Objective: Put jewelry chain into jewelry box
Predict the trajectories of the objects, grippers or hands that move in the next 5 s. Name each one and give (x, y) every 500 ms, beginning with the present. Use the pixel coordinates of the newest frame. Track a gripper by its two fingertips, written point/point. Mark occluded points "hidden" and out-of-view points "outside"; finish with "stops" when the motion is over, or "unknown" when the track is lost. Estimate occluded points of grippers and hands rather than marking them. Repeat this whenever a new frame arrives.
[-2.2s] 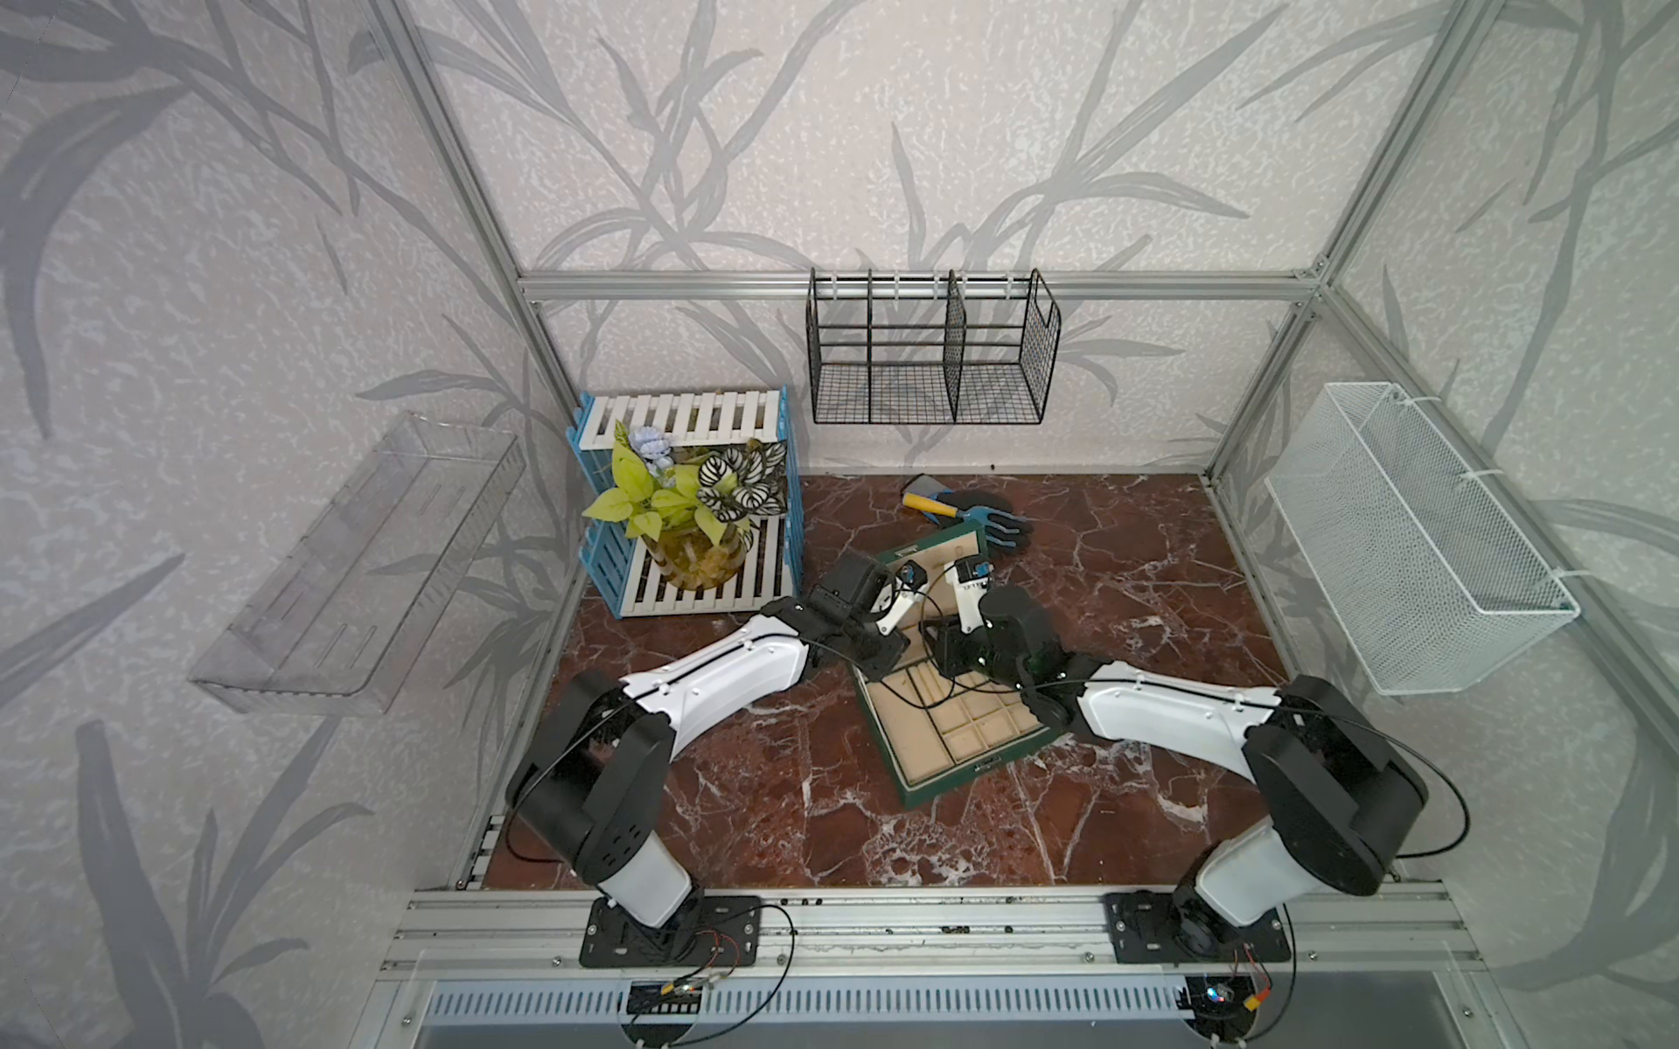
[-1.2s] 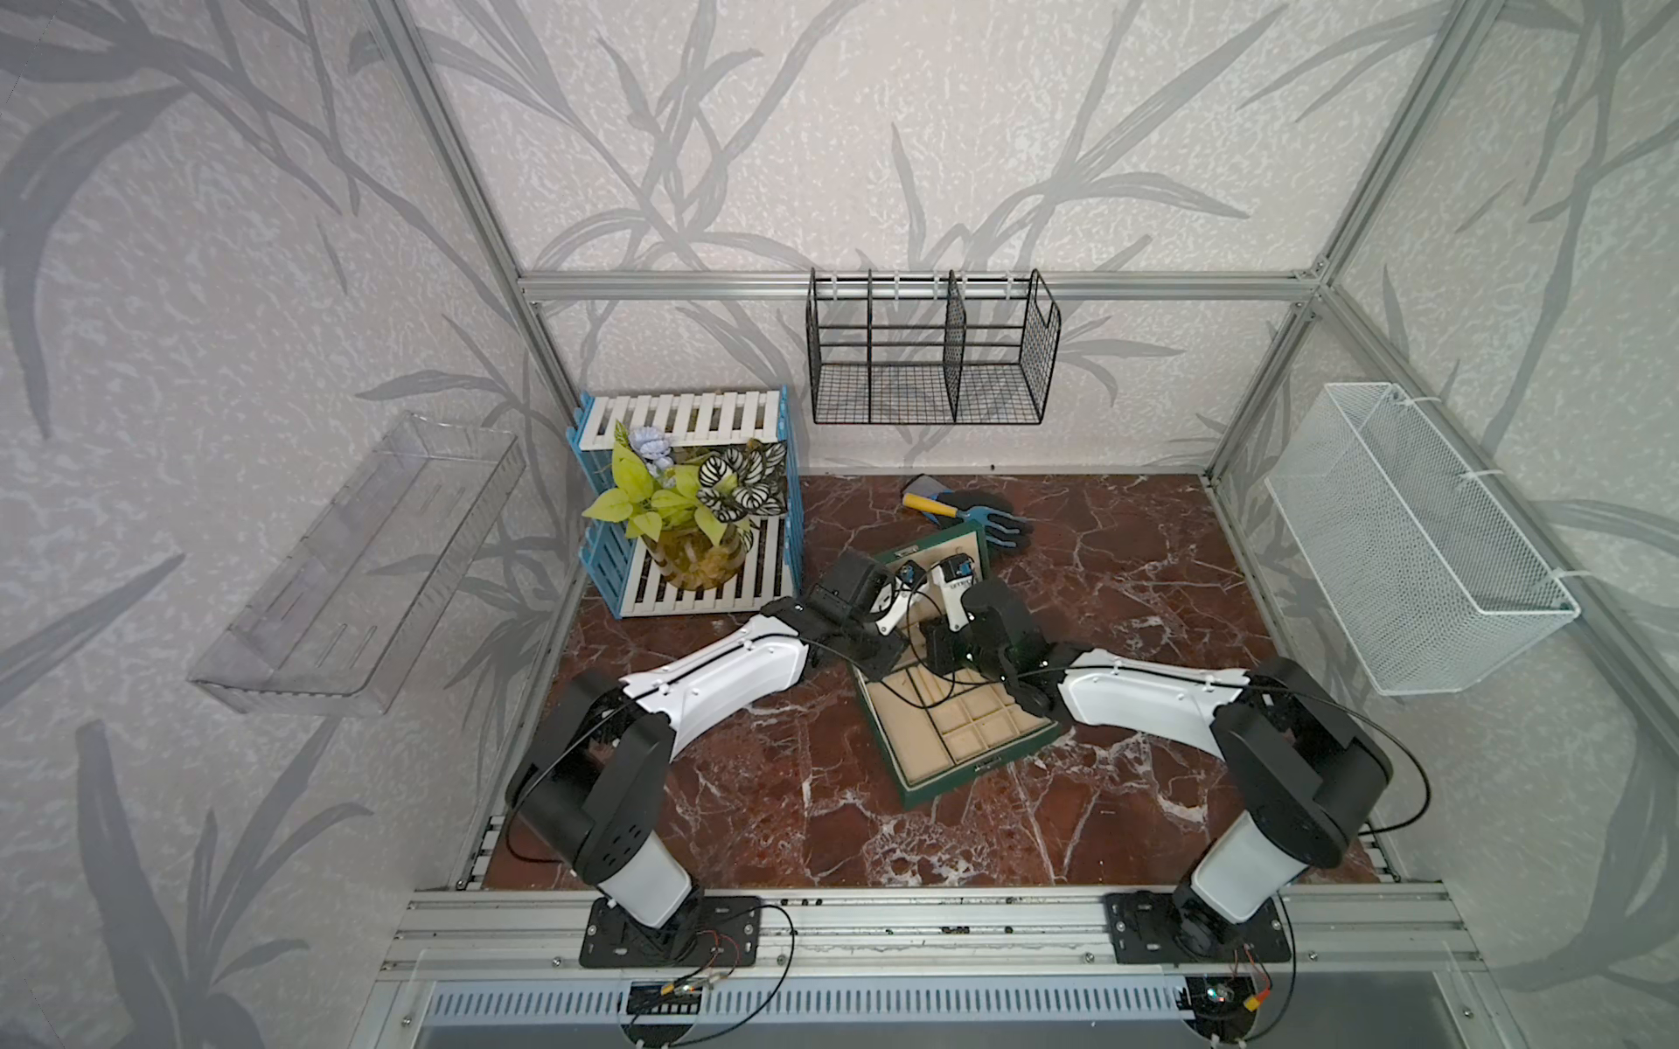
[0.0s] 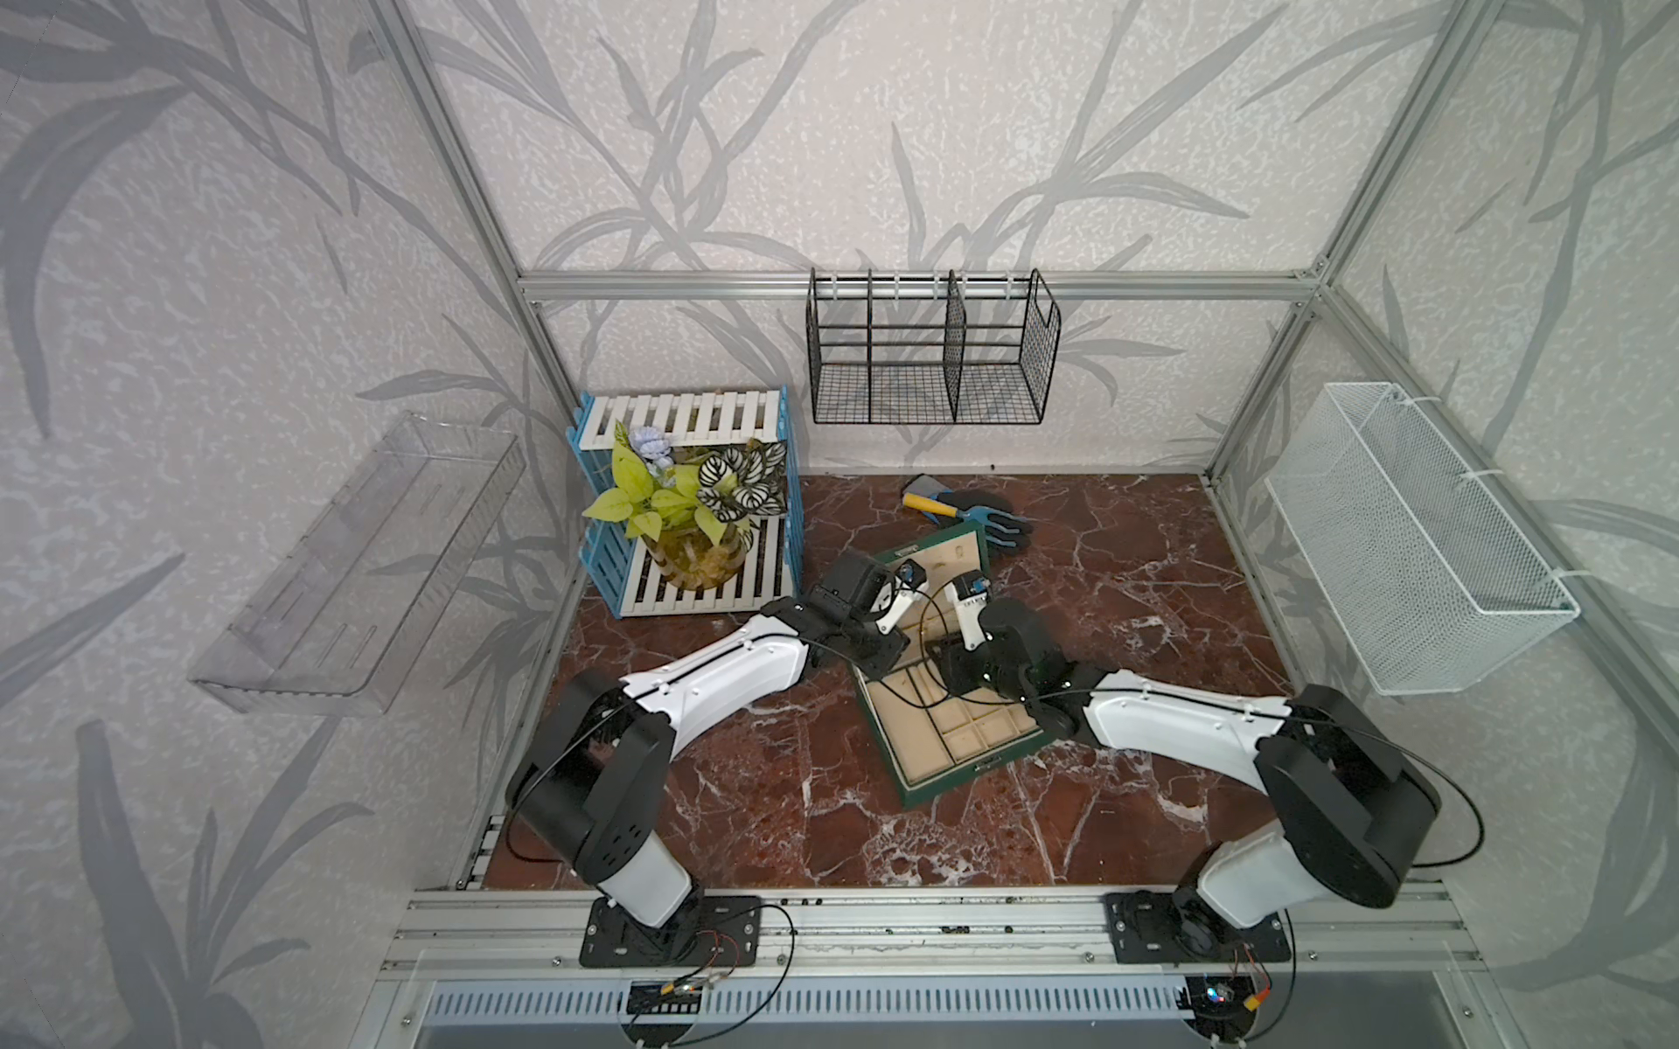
robot's left gripper: (892, 639)/(892, 640) (891, 639)/(892, 639) (892, 639)/(892, 639) (892, 639)/(892, 639) (892, 639)/(892, 639) (892, 638)/(892, 639) (891, 638)/(892, 638) (880, 605)/(899, 619) (812, 616)/(868, 639) (643, 654)/(709, 624) (658, 637)/(725, 627)
robot's right gripper: (927, 645)/(944, 639) (930, 647)/(944, 641) (922, 638)/(933, 634) (945, 630)/(946, 629) (937, 602)/(938, 601) (925, 584)/(927, 583) (918, 597)/(935, 591) (954, 614)/(983, 604) (1027, 640)/(1084, 628) (1150, 631)/(1214, 657) (1115, 629)/(1177, 639)

